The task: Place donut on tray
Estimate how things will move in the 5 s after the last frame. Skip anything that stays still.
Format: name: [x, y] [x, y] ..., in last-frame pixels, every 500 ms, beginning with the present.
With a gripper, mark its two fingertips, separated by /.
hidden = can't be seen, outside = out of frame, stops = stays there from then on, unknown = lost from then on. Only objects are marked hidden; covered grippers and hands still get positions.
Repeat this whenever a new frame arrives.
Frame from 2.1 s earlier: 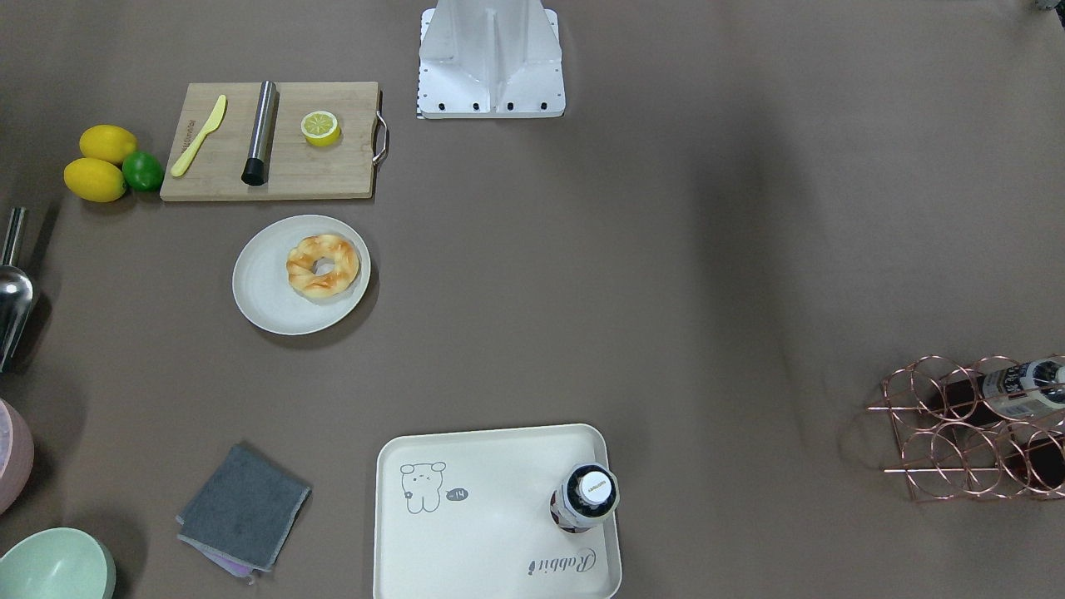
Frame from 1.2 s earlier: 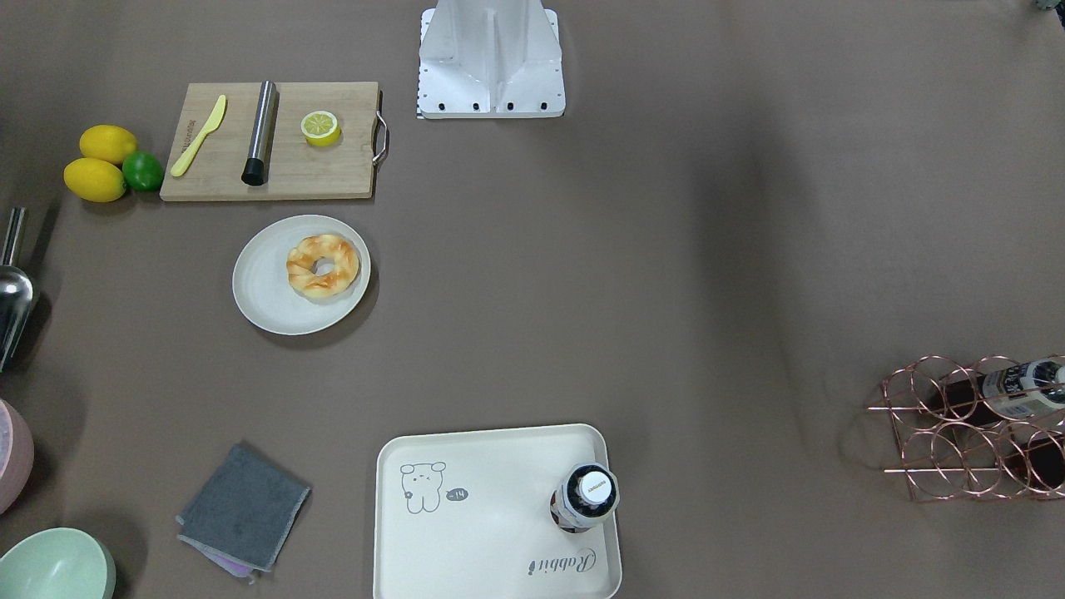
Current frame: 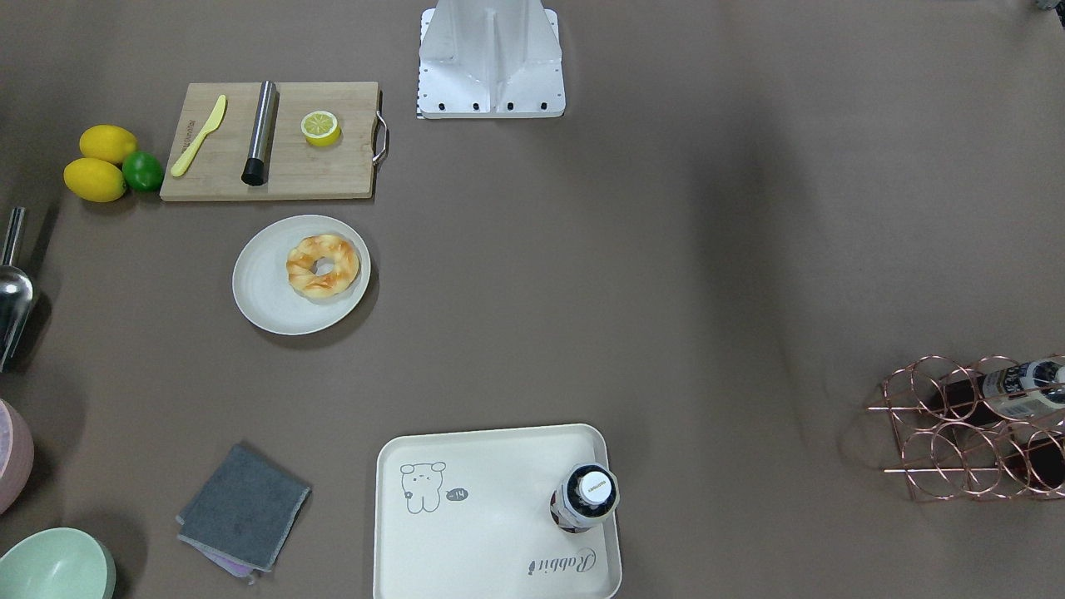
black gripper: outside outside outside outside outside outside [55, 236]/[47, 228] [104, 244]/[97, 237] [183, 256]/[177, 250] [262, 267]/[257, 264] [260, 272]/[255, 268]

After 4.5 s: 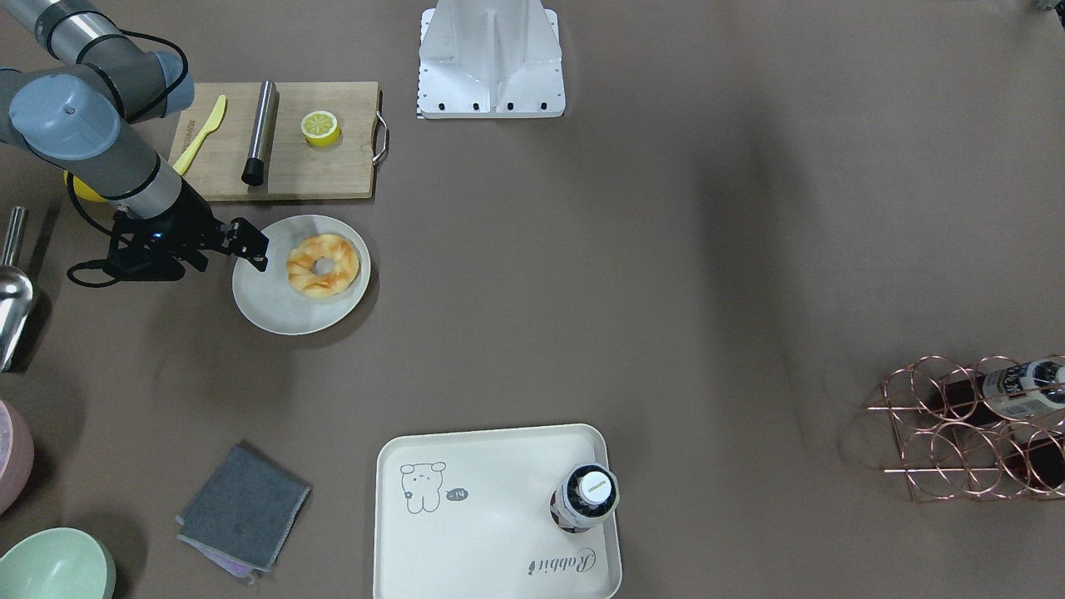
white plate: [301, 275] [301, 275] [301, 275] [301, 275] [301, 275] [309, 281] [311, 290] [335, 336] [399, 444] [426, 489] [438, 508]
golden donut: [323, 266] [323, 266] [323, 266] [323, 266] [323, 266] [332, 275] [335, 285] [360, 330] [424, 437] [451, 483] [463, 501]
black gripper: [265, 268]/[260, 265] [260, 272]/[255, 269] [255, 277]/[250, 273] [251, 281]/[246, 276] [245, 283]/[243, 280] [247, 280]/[246, 277] [247, 286]/[245, 283] [268, 328]/[266, 325] [327, 425]/[326, 420] [361, 462]/[361, 457] [378, 480]/[379, 472]

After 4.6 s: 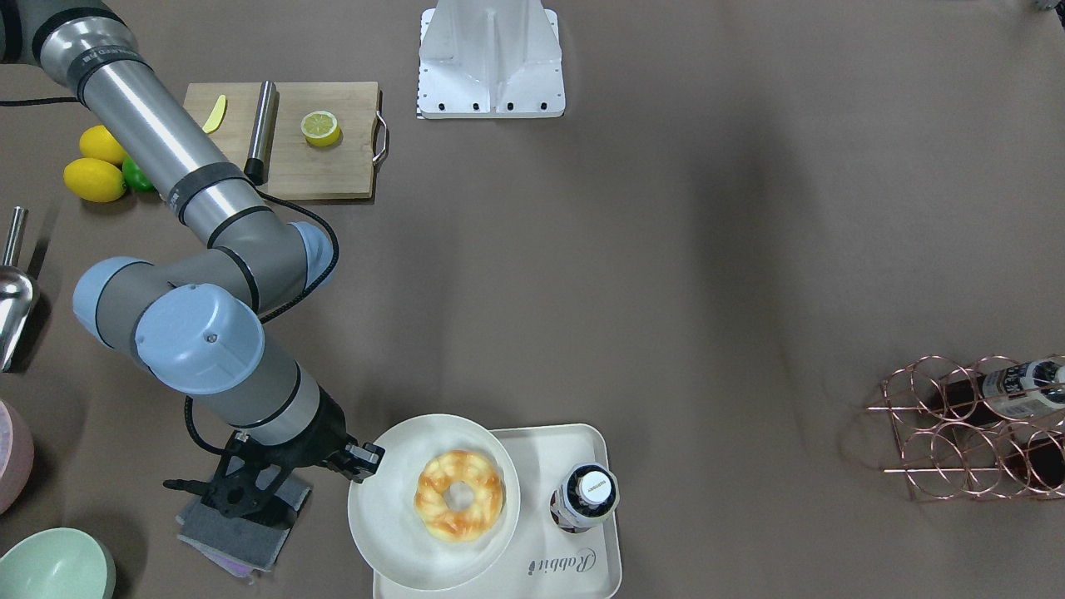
white plate: [434, 503] [440, 510] [446, 517] [451, 524] stops
golden donut: [459, 496] [464, 503] [468, 511] stops
black gripper: [371, 473]/[371, 468] [381, 483]/[383, 474] [392, 494]/[395, 481] [394, 499]/[399, 482] [305, 426]/[310, 412] [216, 354]/[221, 342] [141, 293]/[146, 283] outside outside outside outside

